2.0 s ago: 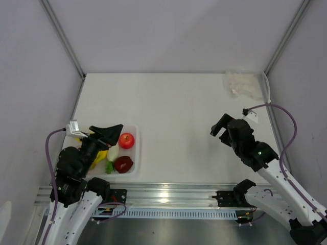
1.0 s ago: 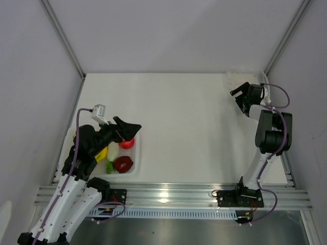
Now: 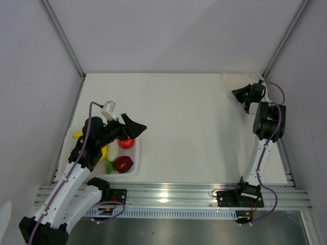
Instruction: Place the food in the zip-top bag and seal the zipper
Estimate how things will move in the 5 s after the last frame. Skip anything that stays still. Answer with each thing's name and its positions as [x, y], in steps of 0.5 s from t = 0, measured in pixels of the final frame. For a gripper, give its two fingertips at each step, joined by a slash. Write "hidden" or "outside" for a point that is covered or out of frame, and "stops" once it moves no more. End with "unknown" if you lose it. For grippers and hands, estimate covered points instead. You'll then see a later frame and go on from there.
clear zip-top bag: [243, 86] [211, 91] [198, 137] [182, 145] [182, 145] [182, 145] [181, 145] [176, 148] [167, 152] [163, 145] [172, 145]
robot's left gripper: [135, 127]/[146, 126] [133, 130]/[143, 130] [140, 137]/[149, 138] [144, 141]/[153, 143] [143, 141]/[153, 143] [145, 141]/[154, 143] [148, 143]/[157, 143] [149, 144]/[158, 144] [148, 148]/[156, 149] [140, 147]/[149, 148] [142, 157]/[151, 157]
robot's right gripper: [233, 91]/[233, 91] [202, 108]/[202, 108] [190, 146]/[190, 146] [175, 165]/[188, 164] [195, 136]/[208, 140] [205, 128]/[217, 135] [198, 130]/[205, 135] [191, 138]/[193, 140] [180, 150]/[180, 150] [176, 138]/[176, 138] [186, 139]/[186, 139]

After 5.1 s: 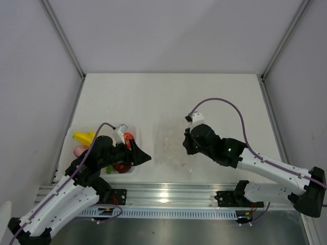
clear zip-top bag: [174, 144] [160, 150] [155, 148] [153, 148] [155, 148] [156, 145] [162, 147] [167, 148] [174, 144] [180, 139] [188, 138]
robot's left gripper: [142, 157]/[151, 157] [143, 154]/[152, 154] [144, 145]/[155, 145] [144, 143]/[156, 143] [143, 152]/[154, 155] [147, 155]/[159, 158] [147, 156]/[157, 157] [152, 156]/[152, 156] [159, 148]/[159, 148] [167, 144]/[167, 144] [172, 143]/[172, 143]
robot's right gripper: [184, 143]/[184, 143] [167, 152]/[167, 152] [162, 149]/[162, 149] [154, 150]/[154, 150] [163, 147]/[163, 147] [153, 145]/[153, 145] [153, 145]/[153, 145] [148, 146]/[166, 146] [167, 146]/[182, 146] [190, 142]/[203, 147] [193, 145]/[198, 148]

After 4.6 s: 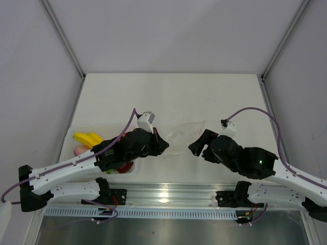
clear zip-top bag: [181, 139] [191, 138] [200, 138] [203, 143] [200, 142] [198, 142] [199, 141] [200, 140] [200, 140] [199, 141] [195, 142]
red tomato: [126, 140] hidden hidden [126, 140] [126, 140] [126, 140] [126, 140] [126, 140] [127, 137] [129, 130] [151, 131]
robot's left gripper: [168, 144]/[168, 144] [173, 143]/[174, 143] [155, 139]/[168, 140] [128, 144]/[143, 139] [116, 150]/[130, 139] [112, 151]/[127, 139] [120, 145]/[133, 133] [120, 145]/[133, 133] [121, 144]/[132, 134] [119, 139]/[130, 129] [147, 127]/[155, 124]
robot's right gripper: [190, 146]/[203, 150] [194, 146]/[194, 146] [203, 131]/[203, 131] [194, 131]/[194, 131] [191, 132]/[191, 132] [191, 133]/[191, 133] [193, 133]/[193, 133] [194, 132]/[194, 132] [193, 132]/[193, 132] [193, 132]/[193, 132] [189, 133]/[189, 133]

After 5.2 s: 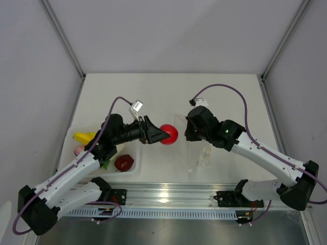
red tomato: [168, 134] [175, 138] [176, 143] [188, 154] [194, 148] stops
dark red apple: [124, 163] [124, 163] [124, 163] [124, 163] [124, 163] [124, 163] [124, 163] [124, 162] [124, 161] [136, 145] [168, 141]
robot's left gripper: [163, 134]/[169, 135] [171, 138]/[178, 138] [169, 142]/[179, 142] [166, 139]/[178, 142] [144, 137]/[160, 136] [110, 154]/[126, 143] [111, 164]/[126, 153] [116, 167]/[131, 156] [118, 166]/[131, 157] [123, 148]/[136, 141] [161, 139]/[169, 141]

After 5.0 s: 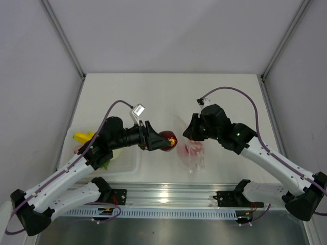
clear zip-top bag: [188, 144] [186, 143] [183, 143] [182, 143] [180, 143] [180, 144] [182, 146] stops
red tomato: [193, 148] [191, 149] [188, 145] [184, 143] [180, 144] [179, 146] [180, 148] stops
dark red apple: [167, 141] [179, 140] [176, 146] [185, 154] [184, 157] [184, 159] [185, 161] stops
robot's left gripper: [163, 140]/[170, 142] [176, 140]/[181, 143] [172, 146]/[180, 148] [169, 146]/[180, 150] [158, 136]/[170, 141] [117, 134]/[134, 128] [93, 150]/[107, 136] [75, 168]/[84, 150] [78, 175]/[83, 158] [80, 174]/[84, 162] [81, 172]/[84, 159]

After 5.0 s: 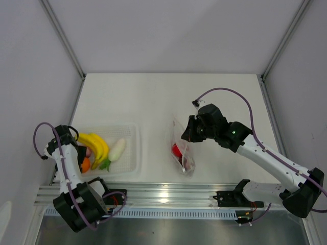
red tomato: [179, 150] [179, 150] [179, 149] [180, 148] [182, 149] [185, 150] [185, 150] [185, 148] hidden [183, 139] hidden
dark red apple: [186, 162] [186, 163] [185, 163] [185, 163] [184, 163] [183, 164] [183, 164] [183, 163] [179, 162] [183, 159] [180, 160]
orange: [82, 164] [103, 138] [146, 121] [171, 125] [172, 130] [172, 134] [174, 147] [175, 151] [174, 149] [179, 146] [176, 148]
robot's left gripper: [81, 171]/[84, 158] [95, 140]/[103, 128] [148, 120]/[155, 118] [169, 128]/[175, 129] [164, 134]/[173, 133] [163, 132]/[178, 130] [154, 127]/[169, 127] [152, 135]/[167, 135] [176, 138]/[176, 138] [177, 145]/[177, 145] [178, 136]/[178, 136]
robot's right gripper: [182, 137]/[182, 137] [181, 136]/[181, 136] [178, 135]/[178, 135] [178, 133]/[178, 133] [180, 133]/[180, 133] [180, 132]/[180, 132] [180, 132]/[180, 132] [181, 131]/[181, 131] [189, 131]/[189, 131] [190, 135]/[190, 135] [194, 124]/[194, 124]

